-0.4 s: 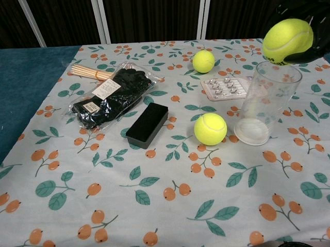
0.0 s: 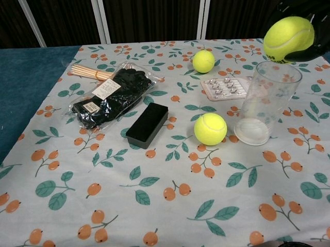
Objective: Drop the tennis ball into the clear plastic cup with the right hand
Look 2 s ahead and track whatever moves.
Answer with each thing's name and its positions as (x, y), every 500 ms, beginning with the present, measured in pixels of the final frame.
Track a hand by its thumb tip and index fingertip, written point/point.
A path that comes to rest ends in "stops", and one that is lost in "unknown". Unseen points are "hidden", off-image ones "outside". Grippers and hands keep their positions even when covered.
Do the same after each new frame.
yellow tennis ball: (289, 40) (289, 41) (266, 96) (255, 121) (254, 121)
black robot hand: (285, 58)/(267, 29) (286, 59)/(267, 30) (288, 65)/(262, 20) outside outside

